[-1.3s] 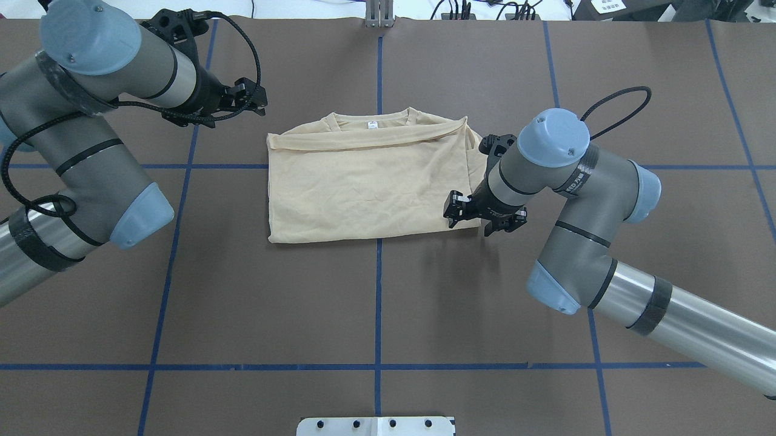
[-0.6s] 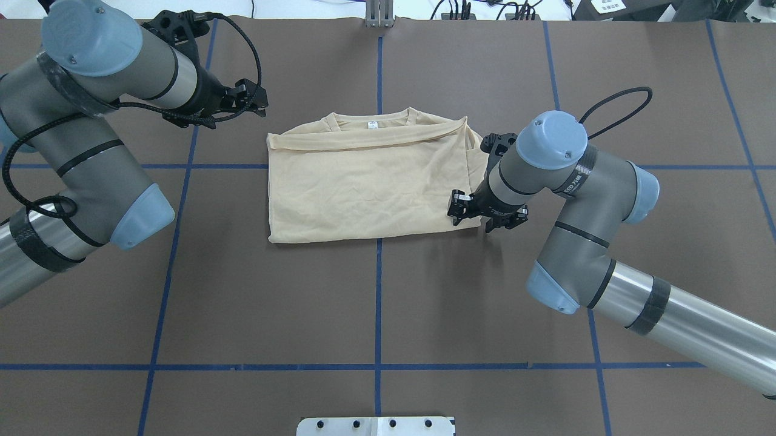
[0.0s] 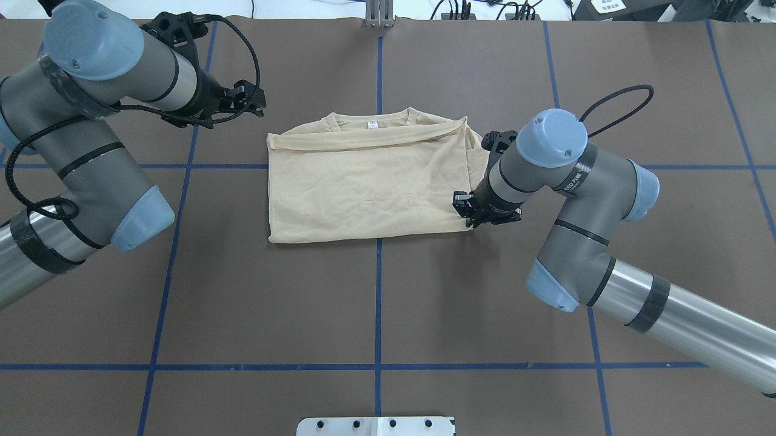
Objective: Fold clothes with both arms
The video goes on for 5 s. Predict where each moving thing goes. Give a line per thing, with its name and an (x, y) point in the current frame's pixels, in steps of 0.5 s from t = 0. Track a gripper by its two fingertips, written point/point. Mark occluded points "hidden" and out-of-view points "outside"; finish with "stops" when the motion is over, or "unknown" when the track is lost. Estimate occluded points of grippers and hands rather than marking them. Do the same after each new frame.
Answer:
beige T-shirt: (372, 178) (398, 198) (423, 218) (448, 239) (471, 296) (481, 314) stops
robot's left gripper: (214, 122)/(260, 112) (213, 122)/(259, 112) (213, 122)/(259, 112) (212, 123)/(258, 112) (211, 123)/(257, 113) (211, 123)/(257, 113) (249, 185)/(295, 173) (309, 292)/(355, 272) (332, 307)/(375, 288) (340, 301)/(381, 283) (346, 300)/(383, 284)
robot's right gripper: (468, 222)/(474, 224) (477, 217)/(479, 217) (512, 237)/(514, 237) (542, 302)/(544, 302) (545, 405)/(547, 405) (539, 426)/(551, 429) (513, 316)/(559, 331) (495, 216)/(546, 234) (491, 197)/(542, 213) stops

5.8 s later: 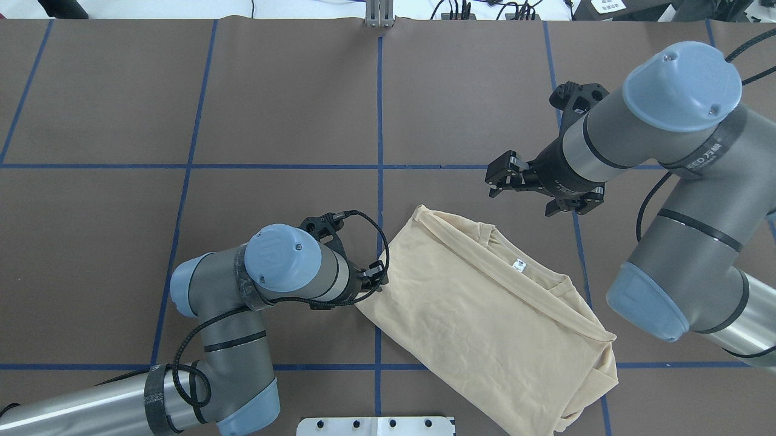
beige T-shirt: (484, 316) (484, 316) (484, 316) (462, 301) (433, 279) (413, 256) (400, 237) (394, 226) stops
robot's left gripper: (353, 298)/(379, 287) (361, 296)/(373, 290) (367, 291)/(368, 291) (352, 250)/(353, 250) (330, 204)/(331, 203) (327, 164)/(328, 164) (334, 136)/(335, 136) (342, 118)/(343, 118) (329, 105)/(344, 100) (288, 105)/(326, 93) (236, 125)/(277, 117)
robot's right gripper: (493, 193)/(545, 210) (495, 192)/(546, 209) (496, 191)/(547, 208) (500, 184)/(551, 201) (503, 180)/(554, 197) (504, 179)/(555, 196) (505, 180)/(556, 197) (505, 180)/(556, 197) (504, 180)/(555, 196) (488, 202)/(540, 206) (451, 242)/(500, 236)

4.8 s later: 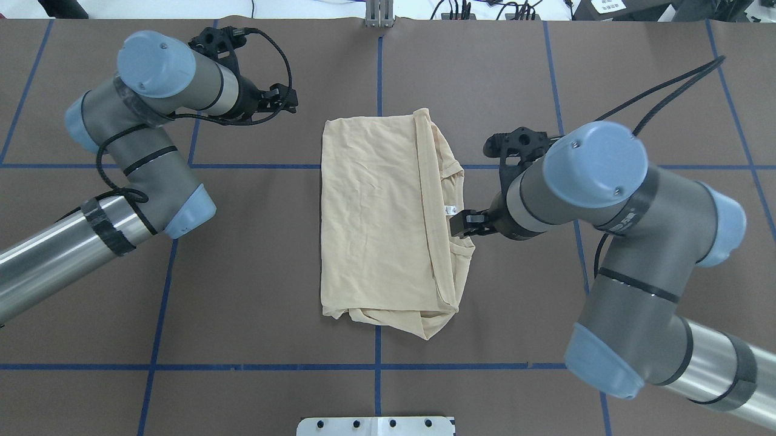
robot's left gripper: (255, 118)/(295, 108) (210, 137)/(252, 129) (204, 140)/(246, 132) stops
robot's right gripper: (465, 231)/(515, 227) (438, 256)/(484, 245) (429, 273)/(472, 258) (432, 287)/(475, 272) (439, 291)/(482, 276) (452, 284)/(495, 271) (472, 281)/(515, 268) (480, 278)/(524, 264) (452, 263)/(496, 248) (439, 262)/(480, 247) (447, 266)/(488, 251)

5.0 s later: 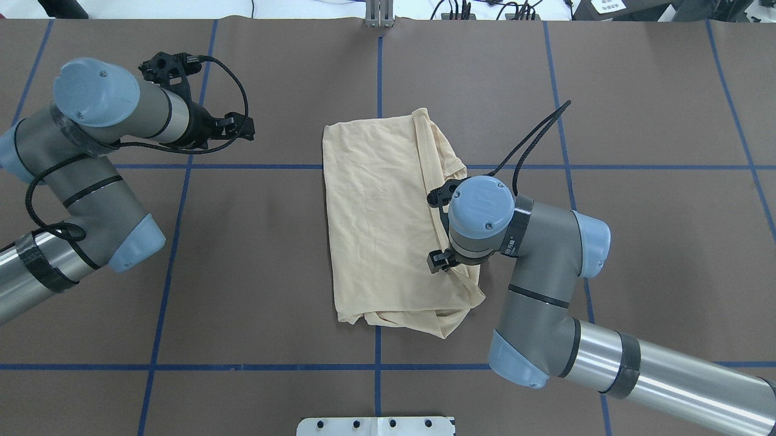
robot's right gripper: (446, 266)/(487, 251) (460, 256)/(501, 240) (492, 244)/(532, 226) (478, 223)/(520, 205) (446, 203)/(483, 187) (441, 199)/(466, 187) (434, 204)/(458, 193) (438, 204)/(448, 199) (443, 202)/(444, 202) (455, 203)/(455, 202) (466, 199)/(467, 199)

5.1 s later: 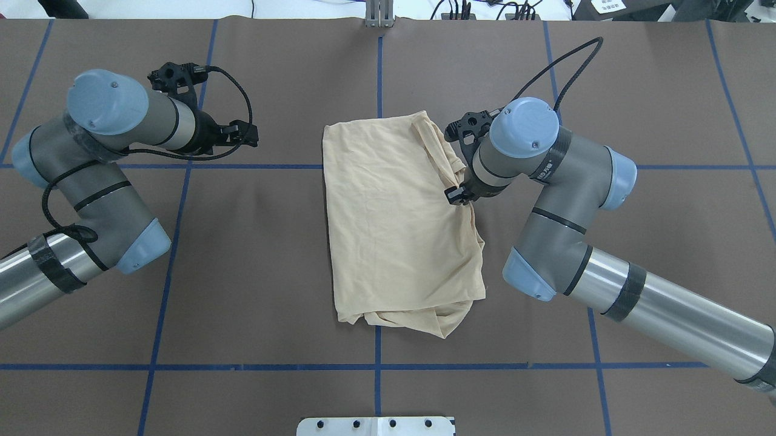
robot's right gripper: (465, 200)/(470, 198) (454, 196)/(484, 184) (439, 177)/(478, 162) (427, 165)/(465, 150) (427, 162)/(465, 147) (435, 157)/(473, 143) (452, 148)/(489, 134) (489, 129)/(525, 112) (453, 117)/(491, 101) (420, 126)/(458, 109) (420, 139)/(456, 122)

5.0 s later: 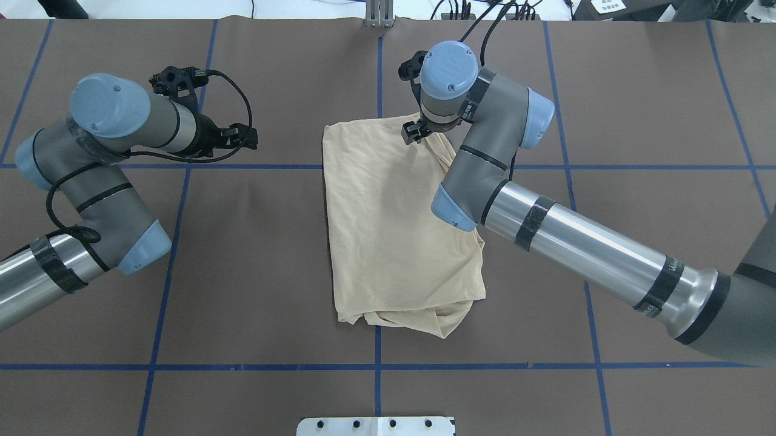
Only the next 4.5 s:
robot's left gripper: (214, 152)/(254, 145) (214, 152)/(254, 146) (214, 152)/(254, 146) (216, 151)/(257, 144) (219, 150)/(259, 143) (219, 149)/(259, 143) (219, 150)/(259, 143) (221, 151)/(261, 144) (222, 153)/(262, 146) (232, 159)/(272, 152)
robot's right gripper: (419, 139)/(456, 122) (426, 139)/(463, 122) (427, 137)/(464, 121) (439, 130)/(476, 114) (457, 116)/(494, 100) (440, 126)/(478, 110) (430, 170)/(467, 154) (447, 174)/(484, 158) (466, 165)/(503, 151) (466, 160)/(506, 150)

